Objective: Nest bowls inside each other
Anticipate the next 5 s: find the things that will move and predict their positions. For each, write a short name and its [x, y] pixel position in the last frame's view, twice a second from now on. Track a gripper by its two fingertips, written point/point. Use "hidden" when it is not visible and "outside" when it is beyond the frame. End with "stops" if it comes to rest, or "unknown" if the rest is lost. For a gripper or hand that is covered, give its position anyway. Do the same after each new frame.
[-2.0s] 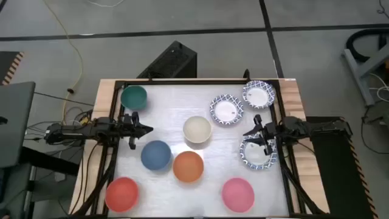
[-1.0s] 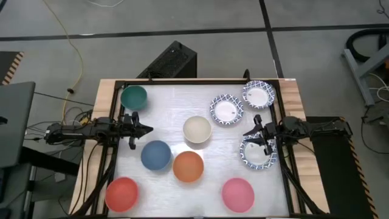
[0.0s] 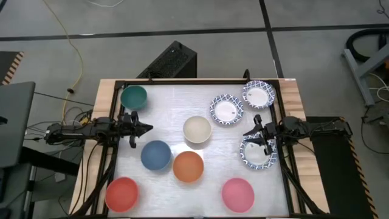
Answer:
robot's left gripper: [153, 128]/[153, 128] [153, 124]/[153, 124] [152, 119]/[152, 119] [150, 115]/[150, 115] [141, 106]/[141, 107] [134, 101]/[131, 101] [130, 95]/[129, 97] [145, 95]/[145, 97] [144, 101]/[144, 103] [146, 109]/[146, 111] [151, 115]/[151, 118]
robot's right gripper: [245, 141]/[244, 136] [244, 138]/[243, 133] [243, 134]/[243, 128] [244, 122]/[243, 120] [244, 119]/[243, 119] [270, 93]/[269, 91] [266, 92]/[271, 86] [253, 101]/[261, 94] [253, 117]/[259, 109] [255, 131]/[258, 121] [254, 139]/[256, 130]

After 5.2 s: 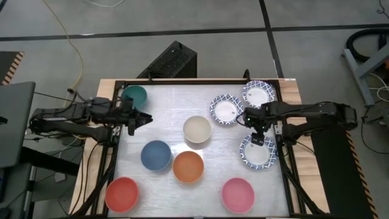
blue patterned paper bowl: [258, 151] [258, 151] [252, 149] [247, 132] [246, 110] [255, 98] [262, 90] stops
robot's left gripper: [153, 116]/[153, 119] [153, 118]/[154, 121] [153, 118]/[154, 121] [152, 115]/[154, 118] [152, 114]/[153, 116] [150, 106]/[152, 108] stops
robot's right gripper: [254, 138]/[256, 129] [256, 141]/[258, 132] [254, 137]/[255, 136] [253, 129]/[253, 129] [261, 104]/[262, 104] [276, 90]/[277, 90] [270, 97]/[271, 98] [268, 94]/[272, 98] [267, 93]/[274, 98] [274, 94]/[283, 99] [279, 94]/[285, 98]

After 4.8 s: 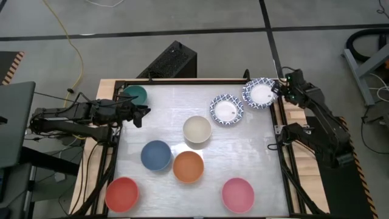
blue patterned paper bowl: [260, 92] [260, 92] [260, 92] [258, 92] [255, 94] [252, 96] [249, 98] stops
blue patterned paper bowl: [258, 94] [258, 94] [257, 94] [256, 94] [254, 96] [251, 98] [249, 100] stops
blue patterned paper bowl: [227, 109] [227, 109] [227, 109] [226, 110] [225, 112] [223, 114] [222, 116] stops
robot's left gripper: [149, 106]/[151, 109] [149, 107]/[151, 109] [148, 107]/[151, 109] [149, 107]/[151, 110] [149, 108]/[151, 110] [149, 108]/[151, 110] [149, 108]/[151, 110] [149, 108]/[151, 110] [149, 108]/[151, 110] [156, 111]/[159, 113] [160, 112]/[162, 115]
robot's right gripper: [279, 92]/[287, 97] [277, 94]/[282, 97] [277, 95]/[282, 98] [273, 96]/[278, 98] [268, 98]/[274, 100] [264, 102]/[268, 103] [261, 102]/[261, 102] [257, 103]/[262, 105] [246, 98]/[253, 98] [237, 105]/[242, 103] [235, 108]/[240, 106]

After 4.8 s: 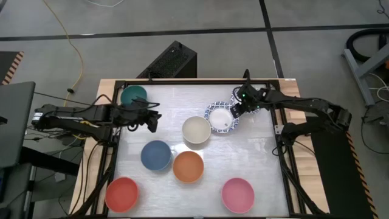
blue patterned paper bowl: [221, 117] [221, 117] [221, 117] [221, 117] [221, 117] [221, 117] [221, 117] [221, 118] [215, 113] [221, 107] [236, 100]
robot's right gripper: [234, 108]/[239, 105] [234, 110]/[239, 107] [237, 112]/[242, 109] [244, 109]/[249, 107] [237, 110]/[243, 110] [233, 121]/[241, 121] [231, 123]/[239, 123] [232, 125]/[233, 125] [226, 119]/[226, 119] [227, 106]/[228, 106] [259, 95]/[259, 95]

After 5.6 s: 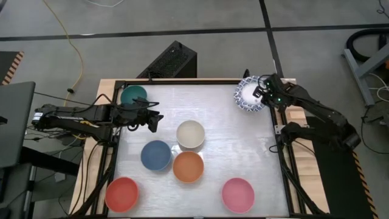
robot's left gripper: [161, 113]/[164, 116] [161, 113]/[164, 116] [161, 113]/[164, 116] [164, 119]/[166, 124] [150, 114]/[154, 116] [145, 107]/[150, 110] [142, 105]/[146, 109] [146, 107]/[146, 107] [155, 106]/[155, 106] [149, 101]/[151, 103] [144, 99]/[151, 107]
robot's right gripper: [260, 101]/[261, 102] [257, 100]/[259, 101] [257, 98]/[263, 102] [250, 98]/[257, 100] [244, 107]/[251, 107] [243, 110]/[250, 110] [243, 111]/[249, 110] [243, 111]/[249, 110] [240, 107]/[246, 106] stops

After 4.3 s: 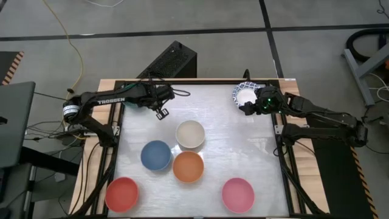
green bowl: [134, 96] [134, 96] [134, 96] [149, 87] [164, 78] [180, 75] [192, 78] [197, 76] [202, 75] [207, 77] [209, 77]
robot's left gripper: [157, 102]/[158, 102] [143, 100]/[149, 106] [141, 104]/[146, 108] [149, 105]/[149, 105] [165, 91]/[165, 91] [182, 86]/[182, 86] [188, 87]/[188, 87] [193, 84]/[193, 84] [196, 84]/[196, 84] [201, 87]/[201, 88] [197, 78]/[200, 86]
robot's right gripper: [240, 107]/[246, 106] [240, 107]/[246, 106] [240, 107]/[246, 106] [238, 104]/[244, 104] [234, 93]/[239, 92] [227, 76]/[234, 70] [213, 72]/[221, 65] [210, 73]/[218, 65] [213, 69]/[219, 65] [218, 71]/[218, 71] [228, 74]/[228, 74]

